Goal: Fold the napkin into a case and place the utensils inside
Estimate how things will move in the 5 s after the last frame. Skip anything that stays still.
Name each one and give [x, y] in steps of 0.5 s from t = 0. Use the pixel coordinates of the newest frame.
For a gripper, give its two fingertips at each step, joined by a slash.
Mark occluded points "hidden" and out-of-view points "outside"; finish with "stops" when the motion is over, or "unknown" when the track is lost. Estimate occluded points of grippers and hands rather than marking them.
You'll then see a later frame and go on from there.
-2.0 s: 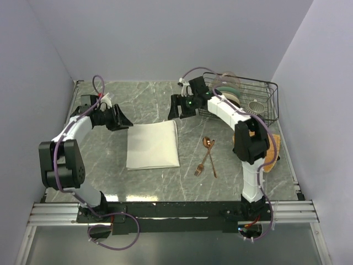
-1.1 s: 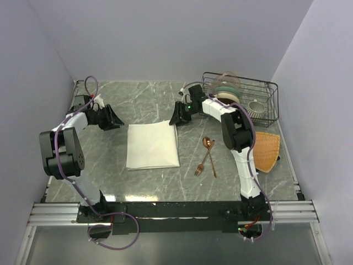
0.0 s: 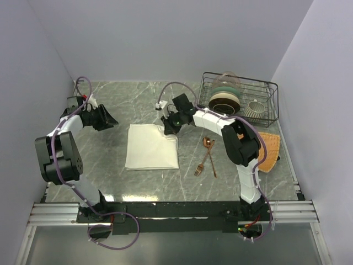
white cloth napkin: [152, 147] [152, 151] [152, 153] [152, 155] [153, 157] stops
robot's left gripper: [113, 126]/[118, 123] [110, 129]/[114, 126] [109, 128]/[113, 125] [121, 122]/[127, 122] [136, 124]/[142, 127] [138, 125]/[144, 128] [139, 126]/[144, 130] [135, 122]/[136, 131] [143, 121]/[142, 130] [144, 133]/[144, 133] [137, 140]/[137, 140]
robot's right gripper: [165, 134]/[165, 134] [167, 141]/[167, 141] [170, 154]/[170, 154] [172, 160]/[172, 160] [172, 160]/[172, 160] [172, 160]/[172, 160] [172, 160]/[172, 160] [171, 159]/[171, 159] stops

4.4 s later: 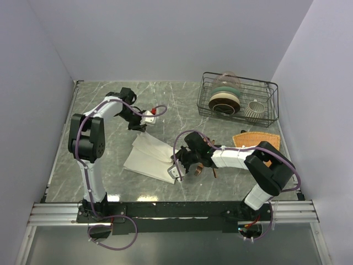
robot's left gripper: [145, 130]/[145, 132] [138, 138]/[138, 138] [135, 149]/[135, 149] [135, 152]/[135, 152] [135, 155]/[135, 155] [133, 156]/[133, 156] [131, 157]/[131, 157] [133, 162]/[133, 162] [133, 162]/[133, 162] [132, 159]/[132, 159] [130, 161]/[131, 165]
robot's right gripper: [171, 158]/[171, 158] [171, 157]/[171, 157] [175, 161]/[175, 161] [180, 162]/[175, 149] [177, 154]/[180, 150] [172, 144]/[173, 144] [177, 144]/[179, 141] [165, 149]/[170, 144] [171, 148]/[173, 145] [175, 146]/[175, 146] [175, 152]/[175, 152]

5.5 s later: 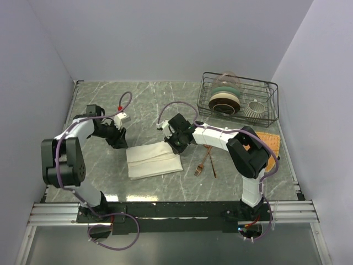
robot's left gripper: [124, 142]/[128, 147] [127, 145]/[127, 145] [126, 137]/[128, 139] [137, 152]/[137, 152] [138, 154]/[138, 154] [138, 154]/[138, 154] [142, 141]/[143, 140] [161, 145]/[162, 142] [139, 146]/[141, 142] [137, 140]/[138, 139] [146, 152]/[147, 151]
robot's right gripper: [175, 153]/[175, 153] [174, 152]/[174, 152] [173, 152]/[173, 152] [173, 152]/[173, 152] [173, 146]/[177, 143] [164, 144]/[168, 144] [168, 154]/[168, 154] stops

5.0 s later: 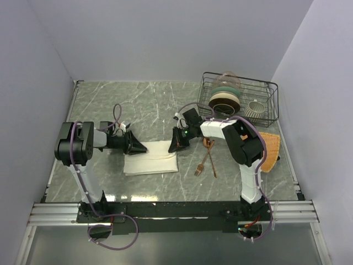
robot's left gripper: [146, 151]/[147, 149] [148, 140]/[150, 142] [147, 154]/[150, 154] [151, 151]/[154, 162] [157, 167]/[157, 177] [159, 167]/[159, 167] [159, 163]/[159, 166] [161, 166]/[161, 173] [160, 166]/[160, 166] [160, 151]/[160, 151] [158, 151]/[158, 151]

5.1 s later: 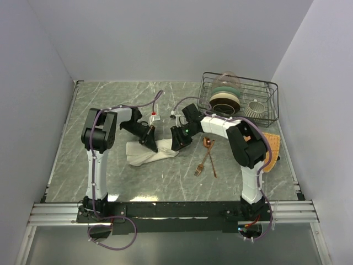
white cloth napkin: [150, 151] [150, 152] [150, 152] [149, 152] [149, 152] [150, 151] [151, 148] [151, 147] [151, 144] stops
robot's left gripper: [158, 152]/[158, 152] [157, 153]/[157, 153] [157, 152]/[157, 152] [156, 152]/[156, 152] [148, 140]/[149, 139] [133, 134]/[137, 138] [142, 145]/[146, 155] [144, 148]/[145, 149] [144, 144]/[144, 144] [143, 143]/[145, 145] [142, 134]/[146, 142]
robot's right gripper: [172, 151]/[175, 150] [168, 144]/[174, 134] [162, 153]/[164, 143] [166, 152]/[166, 149] [168, 148]/[168, 148] [167, 144]/[167, 144] [168, 144]/[168, 144] [168, 144]/[168, 144] [168, 142]/[168, 142] [167, 140]/[167, 140] [167, 140]/[167, 140]

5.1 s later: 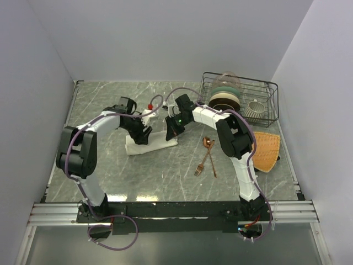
white cloth napkin: [151, 142] [150, 142] [150, 153] [149, 155] [148, 155] [149, 155] [149, 156] [149, 159] stops
robot's left gripper: [143, 135]/[148, 143] [148, 142]/[148, 142] [147, 153]/[148, 154] [147, 138]/[152, 144] [158, 141]/[162, 145] [161, 144]/[163, 146] [163, 148]/[163, 148] [162, 152]/[162, 152] [162, 153]/[162, 153] [163, 153]/[163, 153] [161, 155]/[161, 155]
robot's right gripper: [167, 140]/[167, 140] [167, 140]/[167, 140] [167, 147]/[167, 147] [166, 148]/[166, 148] [166, 147]/[166, 147] [166, 146]/[166, 146] [166, 146]/[168, 145] [167, 141]/[167, 141] [165, 151]/[166, 150] [167, 150]/[167, 150] [168, 146]/[168, 146]

